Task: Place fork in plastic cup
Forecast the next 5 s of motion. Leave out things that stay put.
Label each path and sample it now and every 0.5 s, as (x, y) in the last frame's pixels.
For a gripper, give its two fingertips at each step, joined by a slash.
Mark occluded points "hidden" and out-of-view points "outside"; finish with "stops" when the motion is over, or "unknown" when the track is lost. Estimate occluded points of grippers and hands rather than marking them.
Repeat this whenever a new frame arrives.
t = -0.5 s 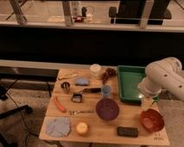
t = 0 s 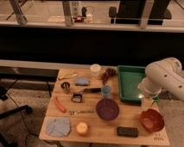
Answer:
robot's right gripper: (144, 107)/(138, 86) (144, 107)/(138, 86) (144, 107)/(138, 86) (144, 107)/(138, 86) (144, 107)/(138, 86) (144, 107)/(138, 86) (137, 110)/(131, 89) (131, 114)/(125, 92) (126, 119)/(119, 97) (122, 124)/(115, 102) (118, 128)/(110, 105)

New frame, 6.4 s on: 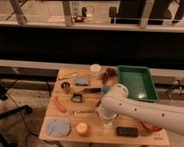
robot's right gripper: (104, 131)/(96, 109) (96, 126)/(87, 105) (91, 123)/(82, 103) (89, 119)/(81, 100) (88, 117)/(80, 99) (86, 119)/(78, 100) (86, 118)/(79, 100) (87, 118)/(80, 100) (88, 118)/(80, 100) (88, 119)/(81, 101) (89, 119)/(82, 101)

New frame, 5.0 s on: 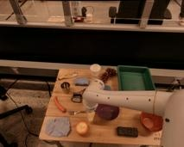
robot's right gripper: (89, 119)/(82, 101) (89, 119)/(82, 101) (88, 117)/(83, 102) (88, 116)/(83, 102) (88, 116)/(83, 103) (88, 116)/(84, 103) (88, 115)/(84, 105) (88, 115)/(84, 105) (88, 114)/(85, 106) (87, 113)/(85, 107) (85, 110)/(85, 109)

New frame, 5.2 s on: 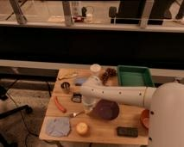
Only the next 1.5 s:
metal fork: (80, 113) (79, 113) (80, 111) (78, 108)
robot's right gripper: (85, 110)/(85, 109) (84, 110)/(84, 109) (84, 108)/(84, 107) (83, 106)/(83, 104)

